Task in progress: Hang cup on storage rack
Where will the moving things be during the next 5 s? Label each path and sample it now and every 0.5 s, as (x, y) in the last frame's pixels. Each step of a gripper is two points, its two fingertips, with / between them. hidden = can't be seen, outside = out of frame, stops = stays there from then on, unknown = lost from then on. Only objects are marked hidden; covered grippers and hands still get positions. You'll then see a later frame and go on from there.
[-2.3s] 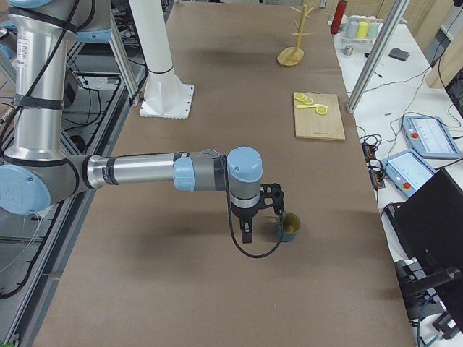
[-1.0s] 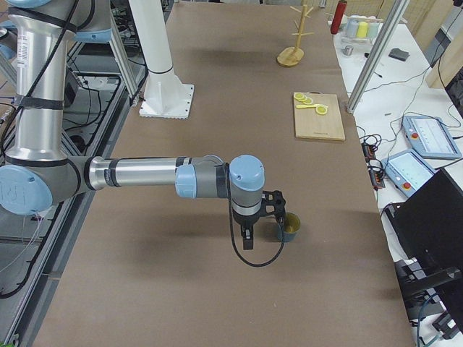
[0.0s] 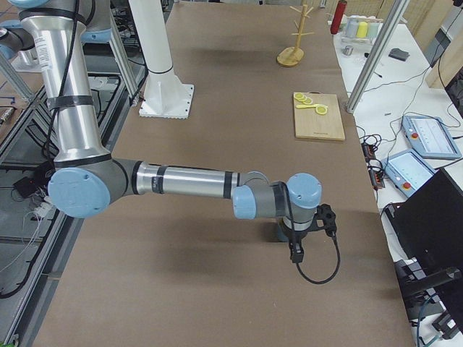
dark teal cup with yellow interior: (289, 227) (289, 227) (288, 225) (287, 206) (285, 187) (281, 166) (259, 118) (249, 99) (243, 92) (241, 94) hidden
robot's right gripper: (297, 229)/(302, 254) (298, 220)/(301, 244) (293, 221)/(296, 244) (290, 225)/(293, 243) (295, 224)/(295, 225) (283, 167)/(283, 168) (259, 123)/(259, 124) (246, 101)/(246, 101) (242, 94)/(242, 94) (242, 95)/(242, 96) (241, 90)/(244, 97)

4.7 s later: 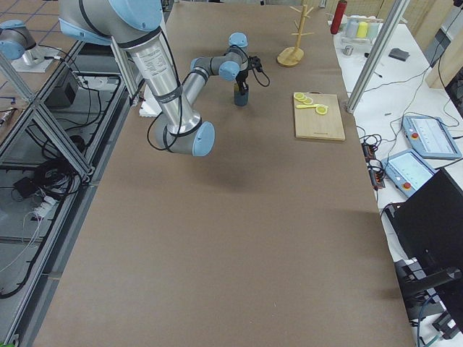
robot's left gripper: (263, 1)/(261, 6) (265, 8)/(262, 13) (271, 22)/(266, 24) (270, 44)/(261, 47) (260, 65)/(249, 68) (250, 74)/(239, 77) (241, 80)/(229, 84) (238, 86)/(226, 90) (240, 86)/(229, 90) (243, 86)/(232, 90) (243, 87)/(234, 91)
robot's right gripper: (242, 94)/(242, 96) (242, 87)/(247, 97) (254, 102)/(260, 115) (268, 135)/(276, 150) (279, 184)/(289, 203) (279, 219)/(285, 242) (279, 224)/(285, 248) stops

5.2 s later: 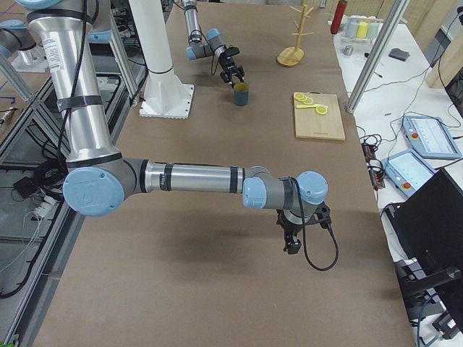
dark teal cup with yellow interior: (241, 94) (242, 94) (243, 93) (251, 87) (261, 79) (279, 60) (297, 42) (309, 29) (311, 26) (314, 22) (314, 20)
robot's left gripper: (243, 87)/(235, 91) (243, 89)/(236, 91) (242, 90)/(238, 91) (242, 89)/(240, 90) (254, 80)/(252, 80) (273, 64)/(273, 62) (289, 45)/(291, 42) (303, 29)/(304, 26) (306, 27)/(308, 24) (307, 27)/(309, 24) (305, 22)/(307, 19)
robot's right gripper: (279, 225)/(286, 250) (280, 225)/(286, 250) (280, 226)/(287, 250) (280, 226)/(287, 250) (281, 226)/(288, 251) (283, 226)/(291, 250) (285, 224)/(293, 248) (287, 222)/(295, 246) (288, 221)/(296, 245) (289, 218)/(298, 242) (290, 216)/(299, 240)

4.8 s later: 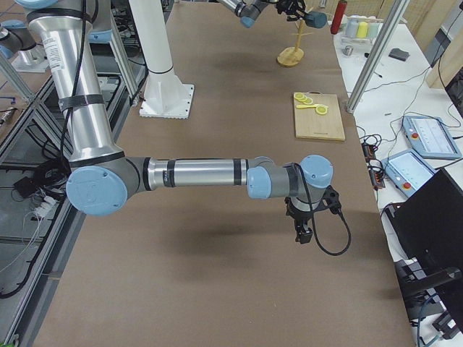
dark teal cup with yellow interior: (315, 20) (313, 21) (311, 22) (309, 22) stops
robot's left gripper: (307, 23)/(309, 20) (303, 23)/(305, 20) (299, 24)/(301, 21) (296, 24)/(298, 21) (290, 27)/(299, 15) (286, 23)/(296, 9) (282, 22)/(288, 11) (277, 18)/(279, 15) (280, 4)/(279, 9) outside/(279, 1) outside/(269, 2)
robot's right gripper: (289, 217)/(298, 240) (290, 215)/(299, 238) (290, 214)/(300, 237) (290, 213)/(300, 237) (291, 212)/(300, 235) (291, 211)/(301, 235) (292, 207)/(303, 230) (295, 203)/(307, 225) (297, 202)/(310, 224) (296, 203)/(308, 225) (293, 203)/(305, 225)

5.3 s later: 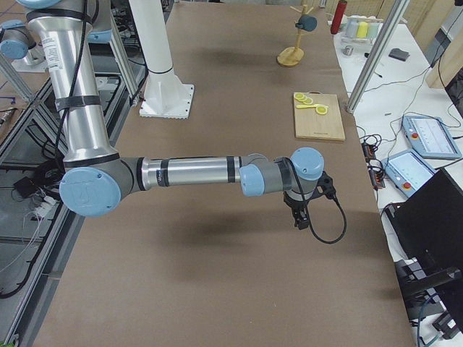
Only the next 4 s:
robot's right gripper: (287, 202)/(297, 225) (276, 211)/(284, 235) (272, 228)/(278, 254) (272, 234)/(279, 260) (272, 232)/(279, 257) (284, 219)/(292, 244) (286, 217)/(293, 242) (285, 219)/(292, 244) (286, 221)/(293, 246)

